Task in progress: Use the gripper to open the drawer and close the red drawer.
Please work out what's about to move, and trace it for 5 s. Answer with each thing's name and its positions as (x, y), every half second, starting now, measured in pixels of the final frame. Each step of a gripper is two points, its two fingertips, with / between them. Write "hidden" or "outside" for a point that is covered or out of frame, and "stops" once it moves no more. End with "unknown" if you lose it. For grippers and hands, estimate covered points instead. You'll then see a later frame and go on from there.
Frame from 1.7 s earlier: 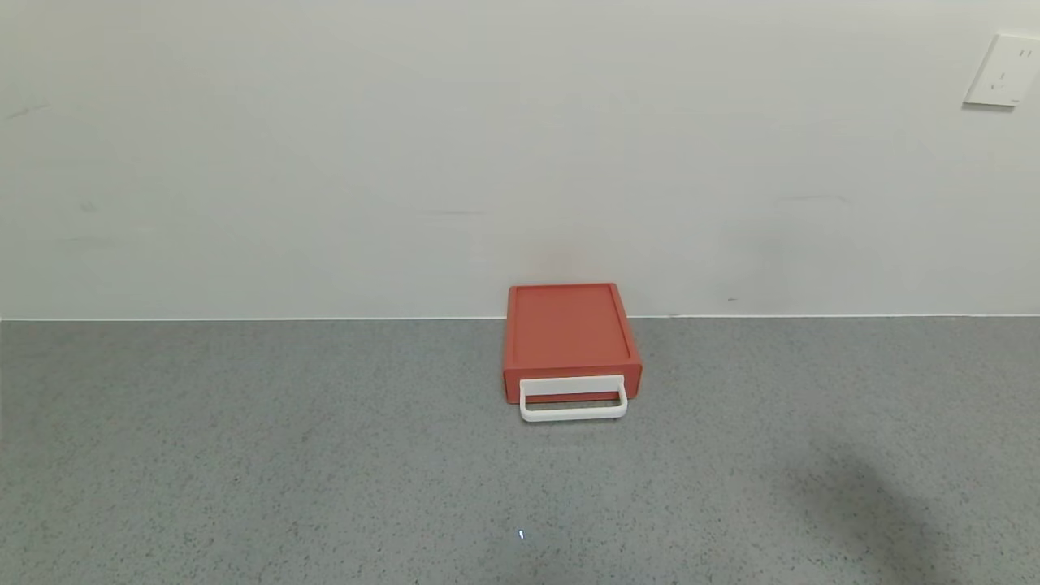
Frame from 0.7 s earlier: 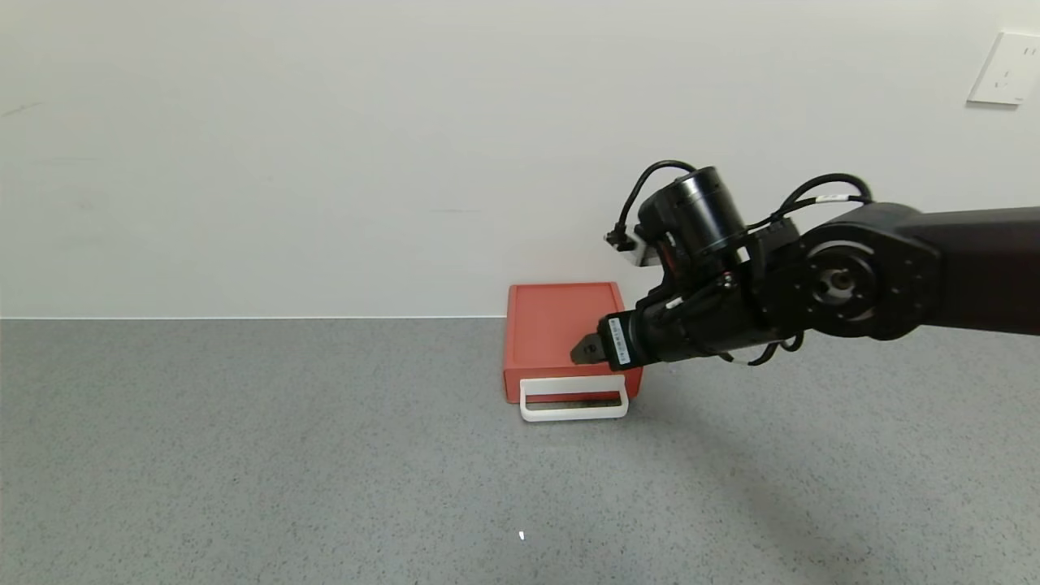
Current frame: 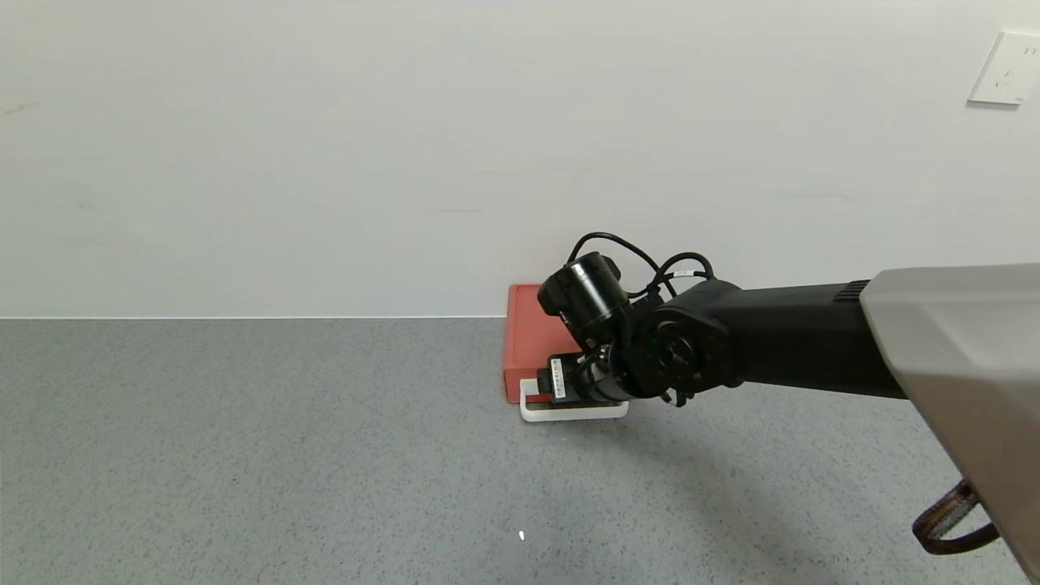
red drawer with white handle: (572, 351) (572, 351) (572, 351) (572, 351) (572, 351) (572, 356) (573, 365) (575, 381) (576, 400) (577, 416) (580, 423)
robot's right gripper: (547, 384)/(618, 375) (545, 392)/(614, 386) (544, 394)/(612, 389) (546, 393)/(612, 389) (543, 402)/(609, 396) (542, 410)/(608, 403) (546, 425)/(614, 417) (547, 446)/(618, 438) (542, 470)/(617, 461) (541, 486)/(620, 476) (541, 497)/(622, 488)

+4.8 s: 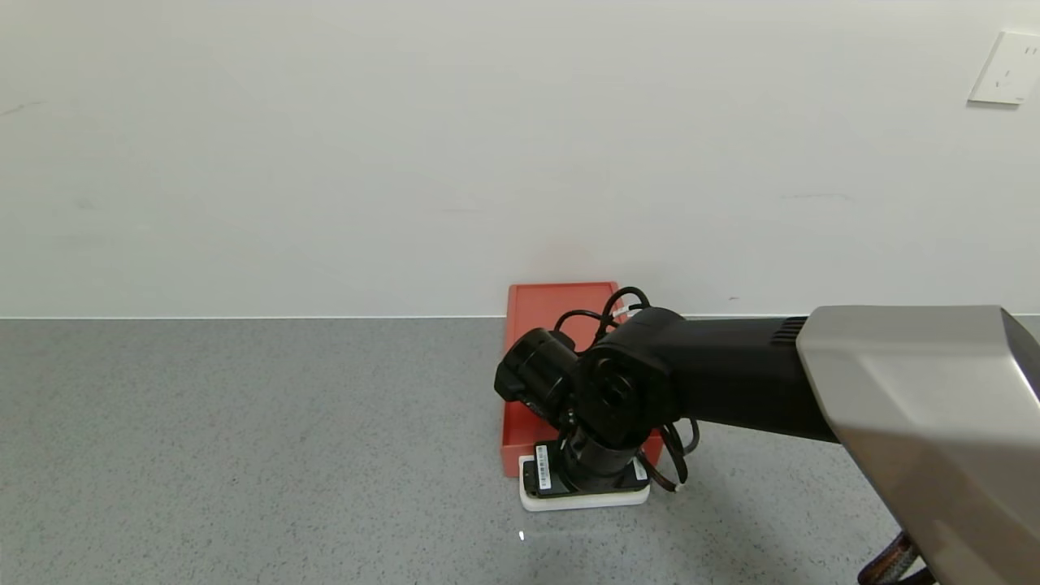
robot's right gripper: (541, 493)/(621, 484) (543, 505)/(625, 496) (543, 521)/(628, 511) (545, 513)/(630, 504) (547, 488)/(637, 480) (577, 442)/(680, 426) (646, 461)/(737, 423) (752, 538)/(820, 475) (806, 578)/(862, 500) stops

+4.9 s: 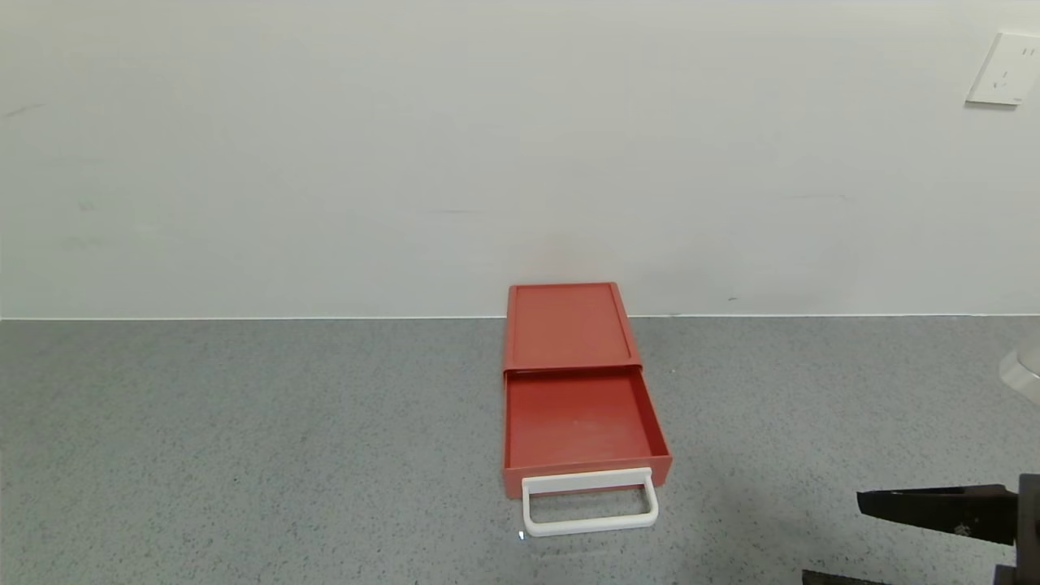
robot's right gripper: (806, 582)/(862, 504) (793, 562)/(852, 488) (718, 467)/(801, 425) (630, 484)/(732, 457) (586, 532)/(684, 501) (584, 521)/(675, 491) (637, 499)/(726, 474) (670, 503)/(754, 476) (684, 500)/(763, 473) (675, 498)/(750, 474) (673, 488)/(745, 465)

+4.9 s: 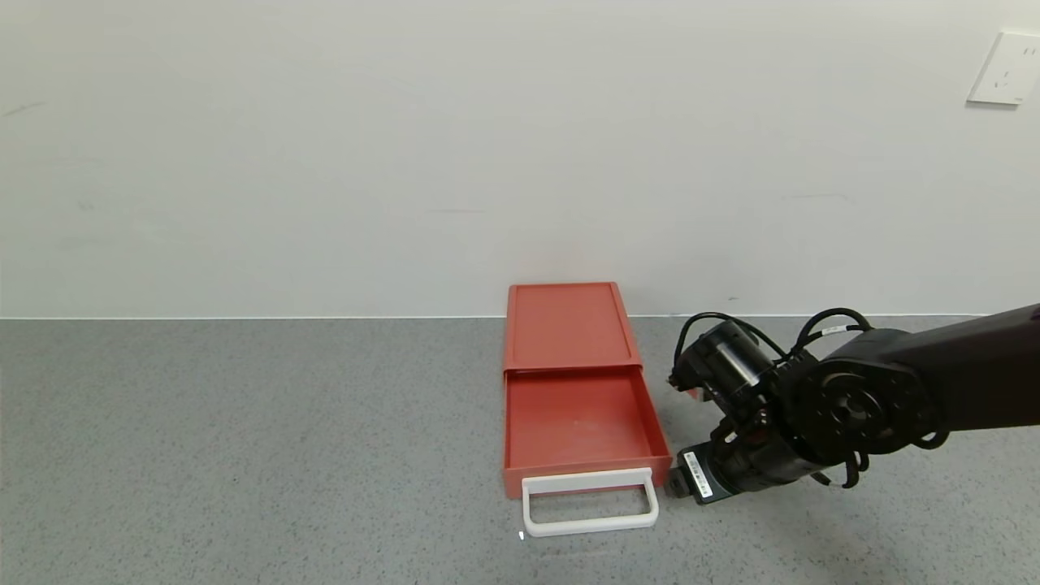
red drawer with white handle: (585, 440) (585, 440) (584, 436) (575, 411) (575, 406) (575, 391) (573, 378) (572, 368) (570, 359) stops
robot's right gripper: (674, 490)/(747, 467) (670, 492)/(742, 469) (660, 478)/(731, 458) (648, 461)/(717, 444) (645, 449)/(714, 436) (639, 432)/(708, 424) (635, 417)/(702, 413) (629, 405)/(695, 405) (626, 397)/(691, 399) stops

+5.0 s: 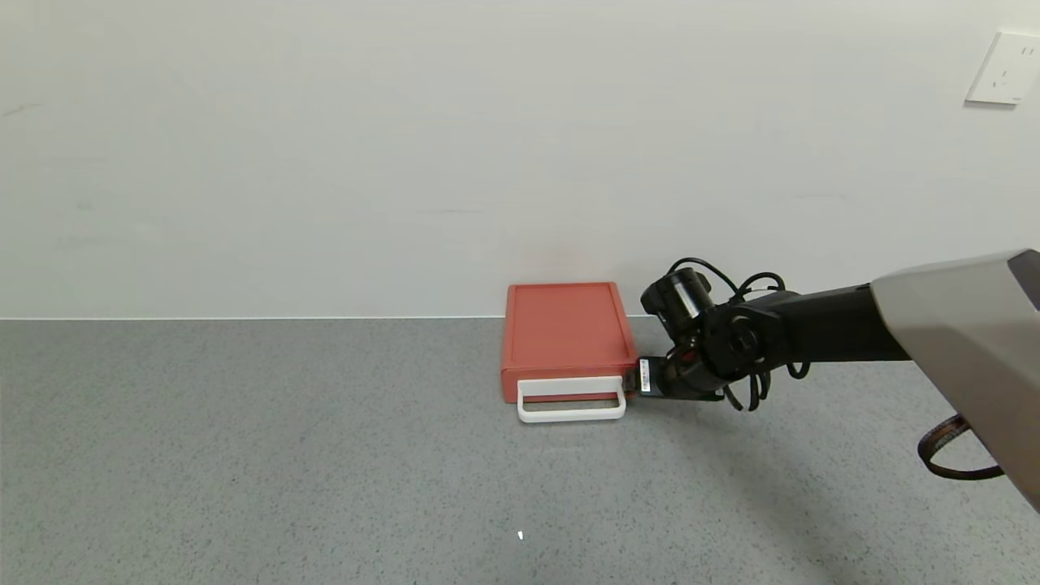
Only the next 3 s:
robot's right gripper: (622, 390)/(686, 393) (629, 397)/(694, 398) (663, 393)/(738, 388) (846, 367)/(939, 351) outside outside outside

